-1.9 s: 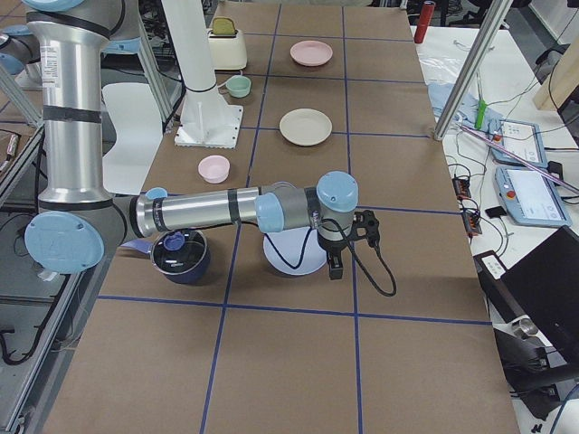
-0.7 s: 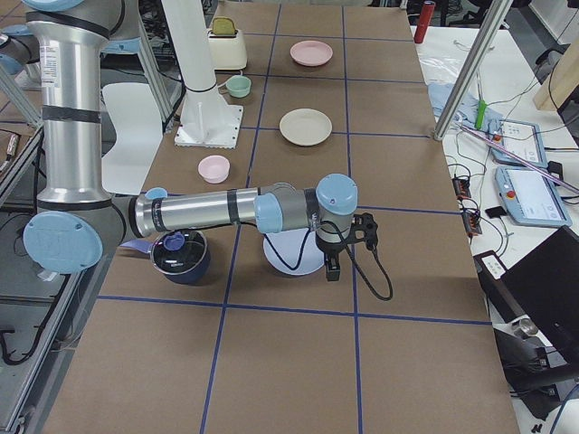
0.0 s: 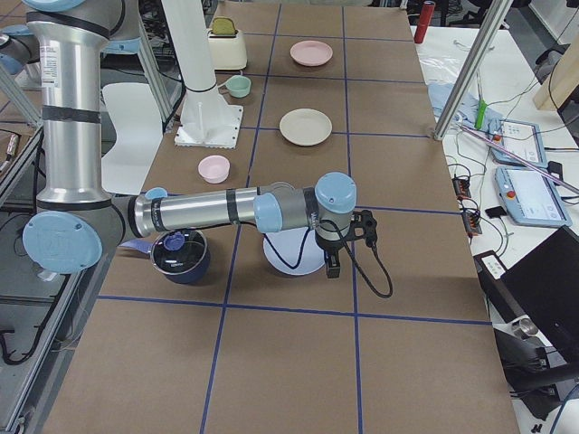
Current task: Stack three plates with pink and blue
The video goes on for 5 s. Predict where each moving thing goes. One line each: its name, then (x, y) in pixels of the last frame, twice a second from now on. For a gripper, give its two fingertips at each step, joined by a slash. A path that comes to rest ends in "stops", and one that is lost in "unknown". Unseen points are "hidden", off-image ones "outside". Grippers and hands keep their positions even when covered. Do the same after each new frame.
pink plate: (311, 53) (311, 53) (311, 53) (311, 53) (311, 53) (311, 54) (312, 56) (312, 59) (313, 72) (309, 92) (306, 113)
robot's left gripper: outside outside outside outside/(317, 2) (315, 21)/(310, 27) (313, 34)/(308, 40) (313, 42)/(310, 46) (316, 48)/(316, 49) (318, 56)/(318, 56) (304, 85)/(304, 85) (305, 100)/(305, 100)
robot's right gripper: (326, 243)/(330, 272) (324, 242)/(327, 271) (318, 240)/(319, 267) (312, 245)/(315, 272) (312, 244)/(315, 270) (311, 239)/(314, 266) (310, 238)/(313, 265) (310, 239)/(313, 265) (306, 244)/(309, 271) (296, 247)/(297, 274) (289, 250)/(290, 277)

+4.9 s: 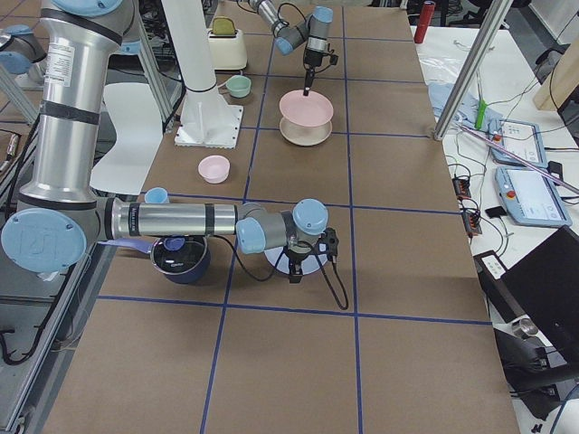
pink plate: (306, 108) (305, 125) stops
blue plate: (297, 249) (297, 249) (297, 247) (297, 245) (297, 244) (298, 243) (298, 241) (301, 227) (307, 188) (314, 139) (311, 134)
robot's left gripper: (305, 96)/(305, 96) (303, 104)/(303, 106) (303, 98)/(303, 102) (305, 95)/(306, 98) (312, 89)/(313, 92) (324, 69)/(323, 71) (327, 53)/(324, 55) (329, 36)/(324, 40) (334, 20)/(328, 24) stops
robot's right gripper: (290, 249)/(291, 276) (285, 251)/(286, 278) (287, 253)/(288, 280) (296, 257)/(298, 280) (299, 258)/(302, 281) (300, 258)/(303, 281) (300, 261)/(302, 279) (302, 264)/(302, 265) (310, 216)/(310, 217) (310, 154)/(309, 155) (298, 134)/(298, 135)

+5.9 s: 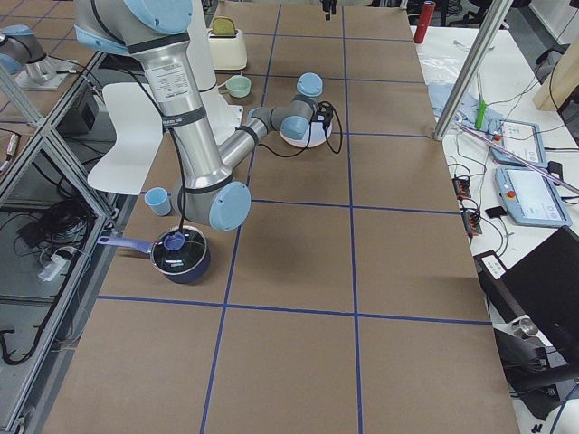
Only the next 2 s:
robot's left gripper: (333, 14)/(327, 20) (332, 6)/(326, 12) outside/(323, 2) stops
robot's right gripper: (300, 131)/(298, 138) (318, 145)/(312, 165) (320, 200)/(317, 225) (312, 239)/(315, 268) (309, 248)/(312, 277)

